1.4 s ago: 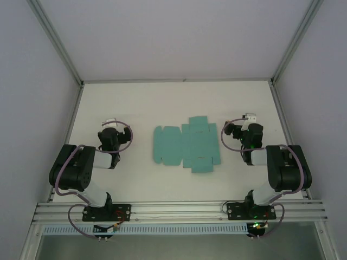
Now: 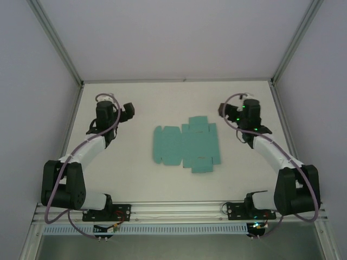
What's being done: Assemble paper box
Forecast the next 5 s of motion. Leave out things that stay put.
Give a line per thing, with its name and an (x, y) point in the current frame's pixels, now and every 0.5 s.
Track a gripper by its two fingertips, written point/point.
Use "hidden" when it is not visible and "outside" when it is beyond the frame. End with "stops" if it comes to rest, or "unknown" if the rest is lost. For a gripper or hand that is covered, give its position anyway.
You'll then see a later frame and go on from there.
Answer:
teal paper box: (188, 145) (187, 143) (186, 141) (185, 133) (185, 122) (184, 120) (180, 131) (176, 139) (175, 143) stops
robot's left gripper: (112, 108)/(130, 104) (145, 135)/(160, 133) (160, 136)/(166, 135) (163, 122)/(163, 122) (159, 108)/(159, 108) (157, 111)/(158, 111) (134, 128)/(150, 125) (151, 126)/(165, 124) (161, 111)/(174, 108) (158, 110)/(167, 107) (169, 117)/(176, 117)
robot's right gripper: (225, 104)/(241, 108) (202, 135)/(212, 139) (200, 132)/(209, 135) (209, 123)/(223, 128) (216, 124)/(222, 125) (218, 124)/(218, 124) (209, 131)/(209, 131) (200, 123)/(200, 123) (194, 120)/(194, 120) stops

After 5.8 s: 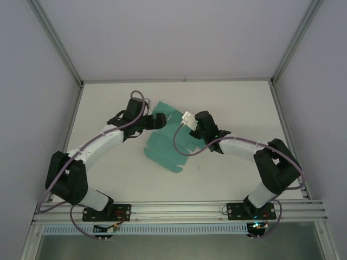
teal paper box: (173, 138) (173, 139) (174, 140) (175, 139) (181, 131) (183, 129) (184, 130) (184, 131) (185, 131) (184, 132) (183, 136)
robot's left gripper: (146, 119)/(163, 118) (133, 126)/(150, 124) (147, 127)/(164, 128) (149, 129)/(166, 131) (132, 115)/(150, 112) (127, 115)/(143, 110) (150, 116)/(160, 116) (159, 119)/(168, 120) (163, 118)/(172, 121) (161, 123)/(170, 127) (167, 119)/(173, 122)
robot's right gripper: (195, 119)/(195, 119) (196, 120)/(196, 120) (195, 121)/(195, 121) (195, 121)/(195, 121) (193, 109)/(193, 109) (191, 110)/(191, 110) (191, 110)/(191, 110) (191, 112)/(191, 112) stops

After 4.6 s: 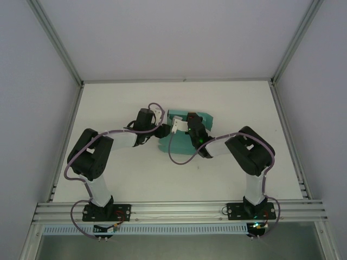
teal paper box: (184, 132) (183, 138) (181, 144) (181, 150) (183, 152) (183, 150) (180, 144) (179, 141) (178, 139) stops
robot's left gripper: (162, 123)/(170, 126) (168, 120)/(172, 122) (172, 124)/(172, 124) (174, 131)/(175, 132) (175, 132)/(176, 132) (171, 129)/(174, 131) (169, 127)/(170, 127) (165, 124)/(165, 124) (163, 122)/(164, 122) stops
robot's right gripper: (192, 112)/(192, 112) (190, 114)/(190, 114) (186, 123)/(195, 110) (185, 124)/(201, 113) (180, 126)/(194, 117) (179, 127)/(191, 119) (187, 126)/(203, 119) (200, 128)/(219, 124) (195, 125)/(213, 121) (210, 136)/(229, 135) (194, 128)/(212, 125)

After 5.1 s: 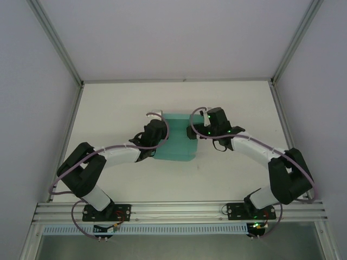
teal paper box: (177, 136) (177, 137) (176, 138) (175, 138) (177, 134) (181, 131) (182, 132) (174, 133) (172, 147) (173, 155) (175, 149)
robot's left gripper: (162, 121)/(163, 121) (161, 123)/(162, 123) (162, 122)/(162, 122) (163, 121)/(164, 121) (162, 121)/(163, 121) (163, 120)/(164, 120) (163, 120)/(164, 120) (166, 112)/(167, 112) (175, 139)/(175, 140) (175, 143)/(175, 144) (176, 133)/(176, 137)
robot's right gripper: (191, 128)/(208, 125) (192, 128)/(210, 124) (215, 122)/(233, 119) (198, 131)/(207, 126) (188, 125)/(193, 123) (195, 114)/(196, 114) (194, 115)/(199, 116) (190, 120)/(209, 117) (222, 129)/(243, 131) (224, 133)/(245, 136) (224, 134)/(245, 138)

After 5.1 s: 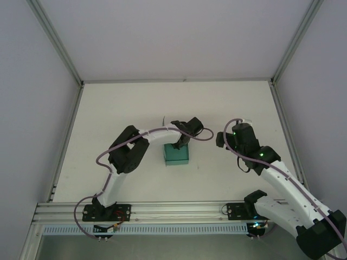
teal paper box: (176, 148) (175, 148) (175, 148) (171, 131) (180, 133) (187, 131) (193, 129) (191, 129) stops
robot's left gripper: (176, 132)/(177, 138) (179, 115)/(186, 134) (124, 113)/(144, 115) (112, 128)/(132, 125) (115, 129)/(135, 127) (114, 129)/(134, 126) (112, 128)/(132, 126) (124, 128)/(143, 126) (136, 119)/(154, 120) (159, 110)/(173, 119) (170, 113)/(176, 122)
robot's right gripper: (224, 134)/(244, 137) (219, 132)/(239, 133) (179, 136)/(188, 124) (180, 129)/(182, 127) (196, 138)/(198, 137) (202, 140)/(202, 140) (207, 139)/(208, 139) (202, 140)/(206, 139) (197, 128)/(210, 129) (200, 117)/(218, 111) (202, 119)/(209, 113)

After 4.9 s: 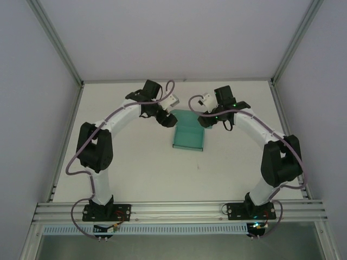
robot's left gripper: (170, 111)/(177, 121) (173, 111)/(177, 119) (177, 116)/(177, 116) (177, 116)/(177, 116) (174, 122)/(175, 122) (176, 124)/(176, 124) (172, 121)/(177, 128) (151, 121)/(166, 129) (141, 122)/(159, 127) (139, 121)/(158, 126) (147, 122)/(164, 128)
robot's right gripper: (202, 118)/(210, 112) (205, 122)/(211, 117) (208, 120)/(209, 119) (208, 113)/(211, 112) (208, 130)/(219, 127) (203, 141)/(210, 140) (205, 141)/(207, 141) (206, 142)/(207, 142) (208, 141)/(209, 141) (207, 142)/(209, 142) (197, 133)/(208, 133)

